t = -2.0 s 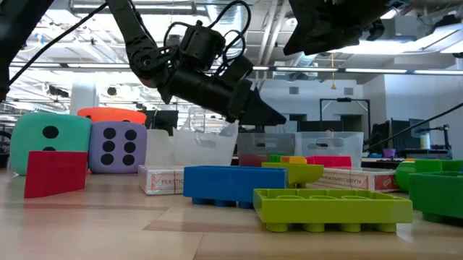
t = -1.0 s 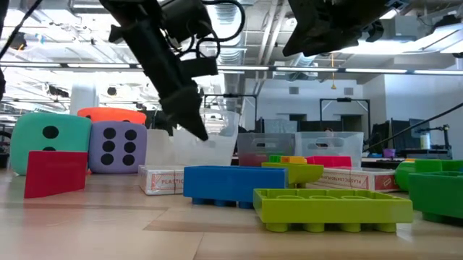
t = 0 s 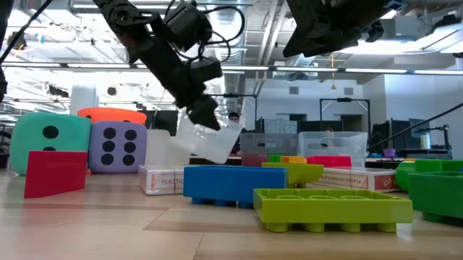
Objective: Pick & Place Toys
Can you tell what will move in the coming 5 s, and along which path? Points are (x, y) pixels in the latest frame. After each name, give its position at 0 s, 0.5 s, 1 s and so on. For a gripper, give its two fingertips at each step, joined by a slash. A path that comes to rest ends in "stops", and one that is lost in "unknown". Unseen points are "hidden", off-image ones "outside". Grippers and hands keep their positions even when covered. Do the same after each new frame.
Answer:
clear plastic bin: (208, 136) (207, 139) (207, 139) (207, 139) (207, 139) (211, 142) (213, 147) stops
gray translucent bin: (269, 151) (270, 151) (270, 151) (270, 151) (270, 151) (275, 151) stops
clear plastic bin: (333, 150) (333, 150) (333, 150) (333, 150) (333, 150) (342, 151) (347, 151) stops
robot's left gripper: (211, 117)/(220, 128) (221, 109)/(228, 120) (174, 97)/(183, 106) (163, 105)/(168, 115) (172, 110)/(172, 110) (177, 132)/(177, 132) (188, 117)/(188, 117) (198, 56)/(196, 55) (243, 61)/(234, 61) (270, 68)/(264, 73) (290, 98)/(280, 106)
robot's right gripper: (285, 55)/(303, 55) (285, 55)/(304, 55) (285, 55)/(303, 55) (284, 56)/(303, 56) (284, 56)/(303, 56) (284, 56)/(303, 56) (285, 56)/(303, 57) (285, 59)/(303, 59) (286, 57)/(305, 60) (307, 70)/(328, 75) (337, 64)/(357, 69)

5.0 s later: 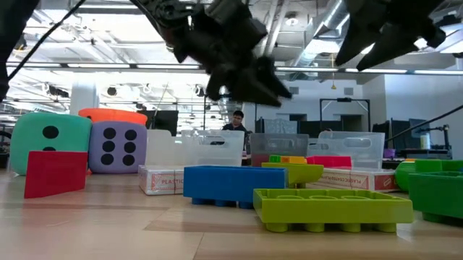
small green block: (276, 160) (276, 160) (276, 160) (276, 160) (276, 159) (276, 158) (276, 157) (277, 149) (281, 129) (285, 110) (284, 147)
robot's left gripper: (290, 98)/(280, 106) (231, 62)/(226, 56) (162, 20)/(160, 7) (141, 5)/outside (148, 12)/outside stops
robot's right gripper: (337, 64)/(357, 69) (317, 89)/(335, 89) (264, 118)/(286, 124) (267, 143)/(291, 148) (265, 144)/(297, 149) (262, 170)/(298, 174) (267, 171)/(289, 174) (264, 135)/(280, 135) (278, 111)/(291, 107) (274, 114)/(288, 110) (268, 103)/(286, 94)

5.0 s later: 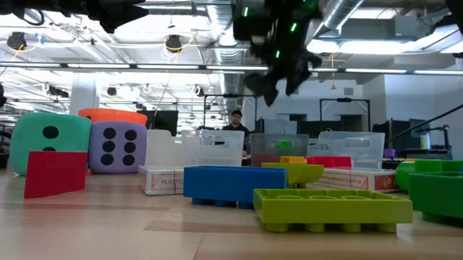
small orange block: (415, 164) (415, 164) (415, 164) (415, 164) (415, 164) (415, 164) (415, 164) (421, 162) (365, 116) (316, 97) (285, 125)
robot's left gripper: (149, 12)/outside (156, 10)/outside (185, 22)/(186, 9) (185, 20)/(188, 9) (180, 4)/outside (180, 4)/outside (181, 7)/outside (182, 12)/(186, 4) (182, 12)/(186, 4) (184, 23)/(188, 16) (183, 56)/(186, 50)
robot's right gripper: (268, 103)/(286, 94) (296, 37)/(319, 40) (353, 95)/(389, 93) (369, 131)/(414, 126) (380, 141)/(437, 140) (391, 152)/(452, 148) (393, 186)/(456, 188) (409, 181)/(434, 181) (361, 112)/(380, 110) (310, 102)/(323, 99) (272, 118)/(286, 114)

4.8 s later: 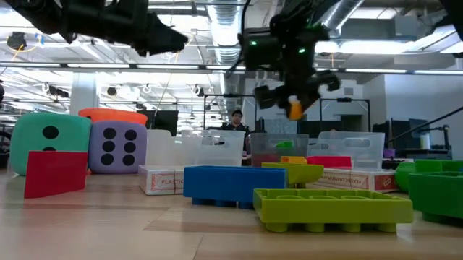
small orange block: (295, 110) (270, 147) stops
red wedge block: (56, 173) (56, 173) (56, 173) (56, 173) (56, 173) (56, 173) (56, 173) (56, 173) (56, 173) (55, 173) (73, 140)
robot's left gripper: (184, 47)/(187, 41) (181, 65)/(184, 59) (180, 67)/(183, 60) (192, 25)/(181, 13) (197, 50)/(180, 37) (131, 103)/(89, 90) (126, 103)/(69, 94) (117, 123)/(35, 121) (108, 163)/(8, 166) (100, 179)/(13, 182) (86, 164)/(44, 163)
robot's right gripper: (287, 117)/(297, 114) (272, 120)/(289, 114) (259, 87)/(276, 81) (270, 39)/(290, 46) (250, 41)/(270, 44) (234, 59)/(253, 56) (220, 99)/(237, 92) (206, 111)/(223, 101) stops

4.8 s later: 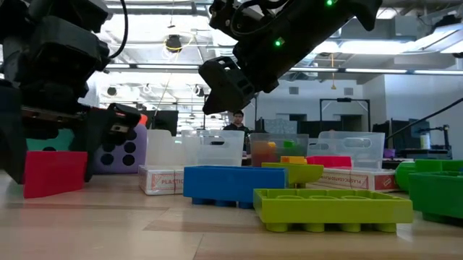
red wedge block: (55, 173) (100, 90) (142, 15) (163, 3) (171, 21) (175, 53) (172, 106) (164, 130) hidden hidden hidden
robot's left gripper: (82, 180)/(23, 181) (112, 131)/(73, 127) (168, 5)/outside (169, 11)/(171, 7) (173, 24)/(176, 22) (181, 46)/(185, 44) (166, 104)/(172, 106) (157, 106)/(168, 106) (115, 107)/(116, 98) (55, 133)/(55, 133) (26, 148)/(26, 148)
robot's right gripper: (206, 111)/(223, 101) (206, 111)/(223, 101) (207, 109)/(225, 100) (226, 81)/(244, 70) (307, 33)/(320, 35) (300, 72)/(315, 73) (256, 71)/(271, 72) (254, 68)/(269, 70) (251, 74)/(267, 75) (247, 74)/(263, 76) (247, 73)/(263, 75)

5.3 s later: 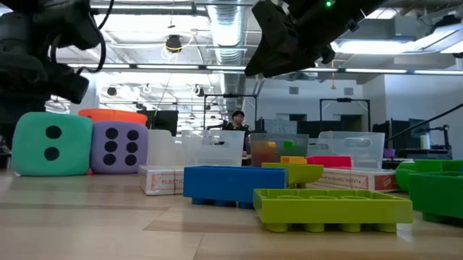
teal foam die: (52, 144) (86, 143) (104, 144) (111, 146) (116, 145) (118, 142) (108, 144) (100, 146) (101, 146) (105, 146) (108, 146)
purple foam die: (119, 147) (151, 148) (169, 148) (177, 149) (184, 148) (190, 148) (191, 147) (191, 147) (192, 147) stops
robot's left gripper: (12, 149)/(12, 149) (57, 147)/(57, 147) (104, 131)/(104, 131) (136, 109)/(136, 109) (168, 128)/(168, 128) (190, 139)/(190, 139) (183, 116)/(183, 116) (156, 116)/(156, 116) (154, 123)/(154, 123) (168, 131)/(168, 131) (170, 132)/(170, 132)
robot's right gripper: (247, 74)/(263, 76) (247, 74)/(264, 76) (231, 92)/(238, 90) (228, 104)/(235, 104) (227, 101)/(232, 101) (229, 107)/(233, 107) (231, 106)/(234, 107) (231, 108)/(235, 110) (232, 109)/(236, 111) (232, 109)/(236, 111) (238, 114)/(241, 115)

